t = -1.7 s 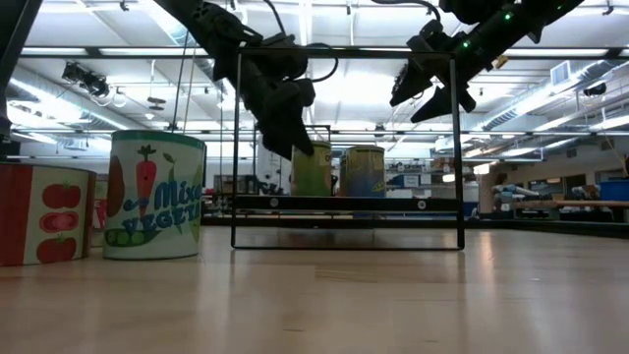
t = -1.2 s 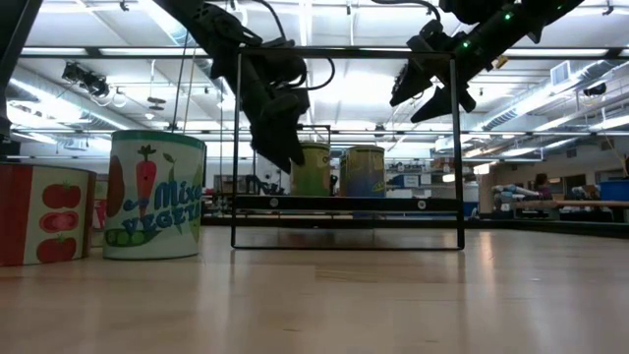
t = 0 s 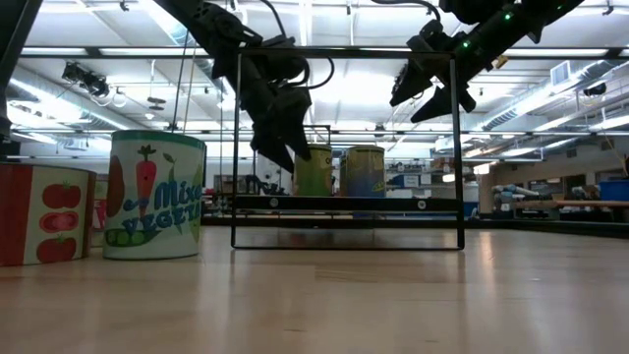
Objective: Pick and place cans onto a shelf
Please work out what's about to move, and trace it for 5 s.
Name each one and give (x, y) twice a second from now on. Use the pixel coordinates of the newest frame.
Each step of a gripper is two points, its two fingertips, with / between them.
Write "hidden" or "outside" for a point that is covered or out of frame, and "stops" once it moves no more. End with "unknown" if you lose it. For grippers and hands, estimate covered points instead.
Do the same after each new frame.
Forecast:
green and pink peas can: (118, 210) (118, 210) (118, 210) (118, 210) (118, 210) (118, 210) (118, 210) (118, 210) (124, 209) (183, 213) (186, 213)
robot's left gripper: (294, 172)/(309, 159) (294, 173)/(309, 157) (280, 166)/(298, 153) (257, 149)/(276, 138) (221, 155)/(230, 143) (176, 143)/(161, 115) (130, 165)/(79, 135) (123, 195)/(62, 178) (127, 197)/(72, 185) (146, 195)/(105, 190) (187, 209)/(163, 213)
robot's right gripper: (391, 105)/(411, 121) (391, 105)/(411, 121) (391, 105)/(411, 121) (390, 104)/(410, 120) (390, 104)/(410, 119) (383, 91)/(403, 109) (376, 60)/(384, 93) (376, 58)/(384, 92) (372, 45)/(380, 74) stops

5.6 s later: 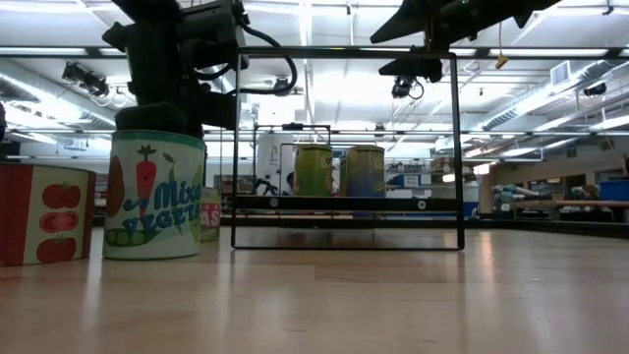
green and pink peas can: (192, 212) (218, 184) (270, 154) (297, 166) (303, 178) (309, 183) (319, 183) (334, 183) (348, 184) (354, 184) (359, 184)
robot's left gripper: (192, 209)/(181, 211) (211, 182)/(216, 178) (263, 160)/(279, 148) (284, 172)/(302, 158) (284, 173)/(309, 154) (284, 163)/(292, 155) (261, 178)/(283, 180) (276, 182)/(310, 175) (294, 171)/(329, 158) (281, 178)/(312, 172) (300, 183)/(335, 174)

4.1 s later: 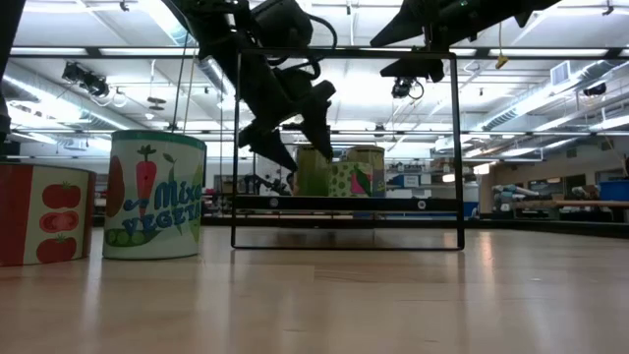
green and pink peas can: (351, 184) (355, 184) (360, 184) (367, 184) stops
robot's left gripper: (296, 169)/(331, 157) (281, 182)/(313, 178) (299, 184)/(332, 176) (312, 175)/(346, 163) (295, 170)/(325, 161) (275, 140)/(296, 134) (272, 117)/(294, 108) (263, 116)/(284, 107) (263, 116)/(284, 108) (260, 119)/(280, 109) (201, 126)/(181, 90)
robot's right gripper: (371, 46)/(381, 74) (371, 46)/(381, 74) (371, 47)/(381, 75) (371, 47)/(381, 75) (374, 53)/(384, 81) (413, 59)/(409, 100) (364, 85)/(379, 132) (350, 120)/(378, 159) (347, 139)/(376, 172) (348, 139)/(377, 173) (383, 116)/(406, 141)

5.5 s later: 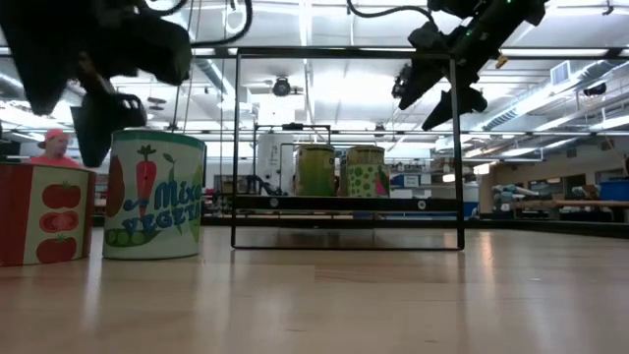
red tomato can: (39, 214) (39, 214) (41, 214) (48, 214) (57, 214) (133, 199) (193, 179) (284, 148) (288, 161) (292, 173) (297, 183)
robot's left gripper: (88, 165)/(39, 112) (74, 161)/outside (70, 188)/outside (81, 209)/outside (75, 207)/(7, 201) (127, 190)/(101, 197) (191, 174)/(188, 172) (270, 156)/(283, 142) (272, 169)/(291, 155) (271, 168)/(285, 156) (256, 170)/(268, 176)
robot's right gripper: (400, 109)/(422, 128) (396, 110)/(418, 130) (395, 109)/(417, 129) (395, 108)/(417, 129) (395, 108)/(417, 129) (395, 108)/(416, 129) (393, 106)/(414, 127) (390, 105)/(412, 126) (388, 103)/(410, 125) stops

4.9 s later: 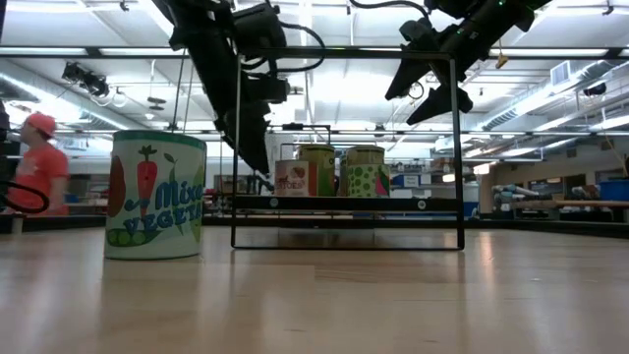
red tomato can: (296, 183) (304, 183) (311, 184) (318, 184) stops
mixed vegetables can: (155, 195) (155, 195) (155, 195) (155, 195) (155, 195) (155, 195) (155, 195) (156, 195) (149, 188) (136, 176) (141, 165)
robot's left gripper: (257, 169)/(267, 173) (266, 174)/(278, 175) (275, 168)/(284, 170) (272, 169)/(289, 179) (268, 166)/(282, 175) (212, 130)/(204, 112) (127, 109)/(78, 49) (125, 184)/(91, 159) (178, 171)/(170, 153) (170, 172)/(162, 157) (135, 131)/(116, 113)
robot's right gripper: (387, 100)/(408, 123) (385, 93)/(403, 119) (384, 92)/(402, 119) (382, 88)/(400, 116) (381, 87)/(399, 115) (386, 93)/(403, 119) (382, 90)/(400, 116) stops

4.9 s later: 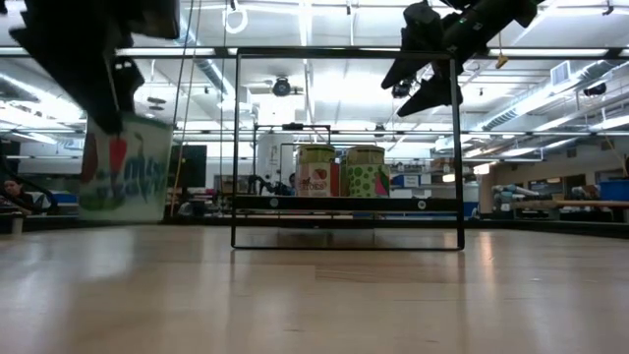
mixed vegetables can: (126, 167) (202, 157) (279, 147) (341, 141) (345, 155) (350, 168) (362, 169) (371, 169) stops
robot's left gripper: (132, 146)/(115, 133) (195, 128)/(203, 111) (269, 119)/(282, 95) (333, 138)/(350, 120) (341, 155)/(361, 140) (345, 135)/(362, 118) (316, 141)/(318, 143) (346, 127)/(361, 131) (321, 124)/(330, 122) (243, 123)/(247, 109) (55, 157)/(46, 112)
robot's right gripper: (383, 89)/(399, 115) (378, 87)/(395, 113) (380, 89)/(397, 115) (383, 90)/(399, 116) (399, 90)/(415, 115) (399, 90)/(415, 115) (399, 91)/(415, 115) (401, 92)/(417, 116) (412, 97)/(427, 120) (414, 98)/(428, 120) (403, 92)/(418, 113)

